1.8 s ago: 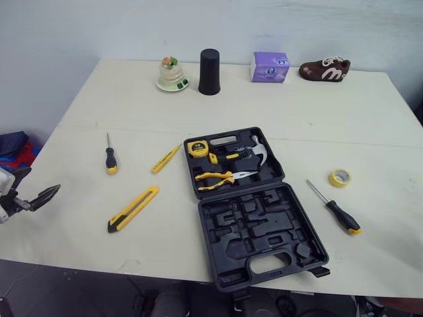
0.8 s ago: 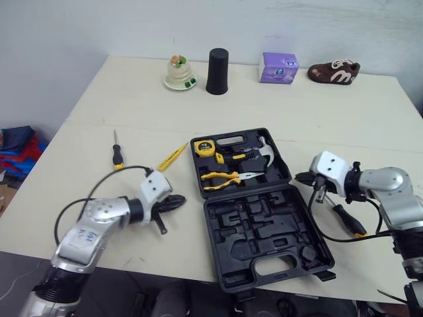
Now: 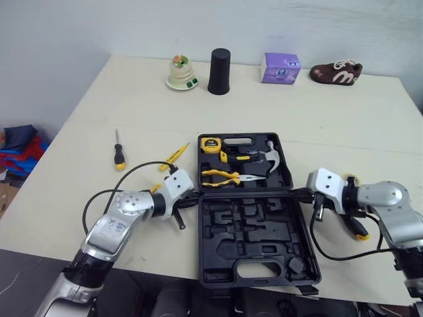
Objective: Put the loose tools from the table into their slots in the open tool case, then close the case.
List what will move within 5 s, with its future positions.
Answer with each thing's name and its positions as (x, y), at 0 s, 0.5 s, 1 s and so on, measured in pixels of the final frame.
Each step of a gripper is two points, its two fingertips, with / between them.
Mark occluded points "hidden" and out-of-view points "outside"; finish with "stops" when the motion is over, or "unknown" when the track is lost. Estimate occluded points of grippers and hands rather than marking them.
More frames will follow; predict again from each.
black and yellow screwdriver: (119, 151) (126, 149) (122, 151) (119, 152) (117, 153) (116, 153) (120, 151) (130, 129) (155, 115) (189, 152) (223, 189)
black and yellow screwdriver: (345, 213) (352, 219) (347, 216) (344, 214) (343, 213) (342, 213) (345, 215) stops
left gripper: (200, 195)/(201, 199) (207, 192)/(208, 196) (128, 165)/(144, 179) (51, 158)/(79, 171) (28, 167)/(59, 169) (85, 159)/(106, 162) (121, 157)/(128, 159) (126, 136)/(135, 141) (148, 119)/(157, 128) (179, 153)/(185, 161) (210, 187)/(213, 194)
right gripper: (290, 192)/(290, 195) (299, 205)/(299, 209) (376, 195)/(360, 211) (422, 188)/(397, 213) outside (366, 156)/(342, 188) (318, 159)/(302, 197) (326, 162)/(309, 198) (343, 168)/(323, 202) (343, 180)/(324, 216) (342, 193)/(324, 229)

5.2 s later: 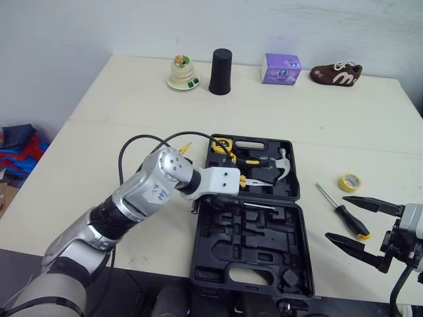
left gripper: (223, 201)/(224, 207) (224, 203)/(225, 210) (229, 203)/(230, 210) (237, 203)/(237, 208) (242, 203)/(241, 207) (240, 204)/(238, 208) (227, 197)/(228, 202) (161, 180)/(172, 191) (95, 163)/(116, 179) (130, 155)/(142, 184) (198, 171)/(196, 211)
right gripper: (342, 197)/(325, 234) (341, 199)/(324, 236) (341, 200)/(324, 237) (341, 202)/(323, 238) (340, 204)/(323, 240) (344, 204)/(325, 238) (355, 203)/(332, 232) outside outside (418, 236)/(382, 250) (393, 225)/(362, 240)

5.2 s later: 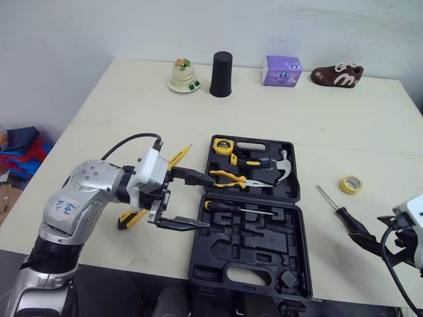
black and yellow screwdriver: (347, 216) (343, 214) (328, 180) (268, 219) (265, 223) (264, 223) (263, 222) (262, 222) (261, 223) (260, 223) (257, 222)
yellow voltage tester pen: (176, 160) (174, 160) (172, 160) (175, 157) (175, 157) (176, 158) (177, 158) (176, 159) (174, 159) (171, 160) (168, 160)
left gripper: (215, 182)/(210, 225) (221, 191)/(212, 238) (213, 197)/(202, 244) (201, 199)/(192, 241) (199, 203)/(191, 244) (198, 201)/(191, 242) (197, 199)/(191, 239) (169, 191)/(170, 227) (99, 176)/(116, 200) (45, 164)/(74, 178) (66, 159)/(93, 174)
right gripper: (377, 218)/(348, 234) (358, 225)/(345, 233) (344, 187)/(335, 199) (275, 219)/(273, 227) (274, 220)/(273, 228) (268, 219)/(267, 226) (262, 218)/(261, 224) (258, 218)/(257, 223) outside outside outside

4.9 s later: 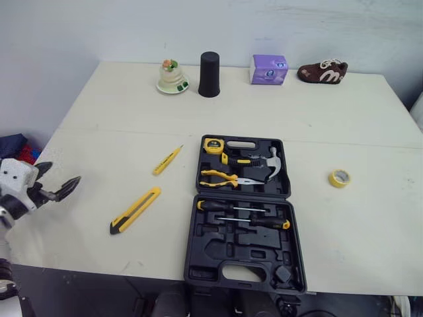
black tool case: (245, 211) (247, 211) (250, 212) stops
black and yellow screwdriver: (229, 207) (231, 207) (235, 207) stops
black and yellow screwdriver: (256, 222) (259, 223) (263, 224) (266, 225) (265, 223) stops
yellow voltage tester pen: (167, 160) (171, 160) (175, 158) (180, 155) (215, 191) (230, 228) (235, 229) (229, 222) (229, 226) stops
yellow utility knife: (135, 211) (137, 209) (141, 207) (145, 205) (144, 206) hidden hidden hidden hidden hidden hidden
left gripper: (52, 163)/(81, 177) (123, 143)/(143, 160) (149, 149)/(161, 160) (174, 155)/(180, 160) (205, 184)/(202, 196) (221, 222)/(219, 232) (229, 225)/(229, 234) (222, 218)/(222, 228) (222, 221)/(221, 231) (224, 221)/(223, 230) (228, 223)/(226, 229)
right gripper: outside (404, 181)/(369, 207) (373, 175)/(343, 203) (343, 168)/(317, 199) (337, 201)/(318, 236) (329, 223)/(313, 262) (328, 222)/(313, 261) (328, 222)/(312, 261) (325, 222)/(310, 260) stops

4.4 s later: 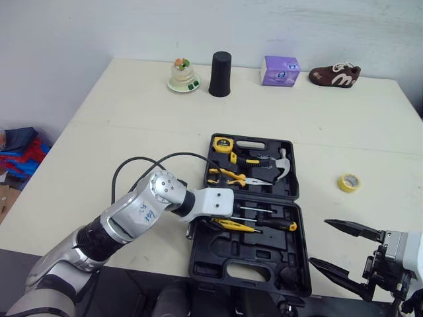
yellow utility knife: hidden hidden (143, 207) (143, 208) (141, 209) (140, 209) (136, 212) (141, 209) (152, 209) (208, 220) (255, 252)
left gripper: (223, 221)/(223, 230) (227, 222)/(226, 229) (231, 224)/(229, 228) (214, 212)/(216, 220) (122, 161)/(139, 183) (24, 173)/(54, 185) (86, 179)/(107, 199) (130, 195)/(146, 213) (154, 202)/(160, 214) (211, 212)/(209, 232) (254, 242)/(253, 262)
right gripper: (324, 221)/(308, 260) (323, 221)/(307, 259) (322, 222)/(307, 259) (344, 223)/(329, 257) (422, 221)/(414, 248) outside outside (317, 188)/(300, 227) (316, 193)/(299, 232) (346, 211)/(327, 249) (364, 239)/(345, 282)

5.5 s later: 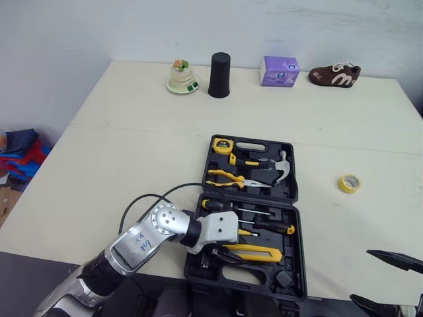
left gripper: (247, 242)/(245, 262) (256, 239)/(252, 271) (252, 251)/(251, 256) (250, 249)/(248, 254) (231, 237)/(232, 243) (149, 185)/(164, 196) (96, 140)/(122, 157) (163, 135)/(177, 164) (205, 149)/(211, 186) (214, 158)/(217, 196) (215, 161)/(217, 199)
right gripper: (366, 251)/(350, 297) (366, 242)/(348, 285) (364, 248)/(347, 291) (369, 247)/(349, 285) (373, 246)/(351, 281) outside outside outside (362, 169)/(348, 192) (348, 175)/(337, 198) (344, 177)/(332, 200)

